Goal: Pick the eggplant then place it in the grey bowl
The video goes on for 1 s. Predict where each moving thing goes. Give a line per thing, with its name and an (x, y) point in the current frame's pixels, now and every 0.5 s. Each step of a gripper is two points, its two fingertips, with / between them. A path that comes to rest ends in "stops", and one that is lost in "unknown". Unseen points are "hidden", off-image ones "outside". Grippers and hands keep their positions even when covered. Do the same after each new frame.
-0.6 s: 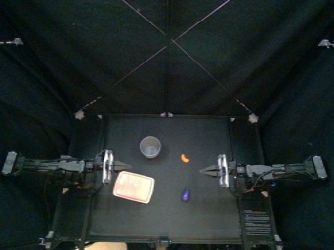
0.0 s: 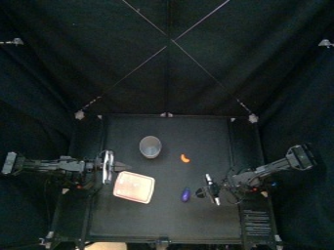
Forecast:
right gripper: (196, 193)/(197, 197) (187, 186)/(191, 202) (182, 188)/(187, 203)

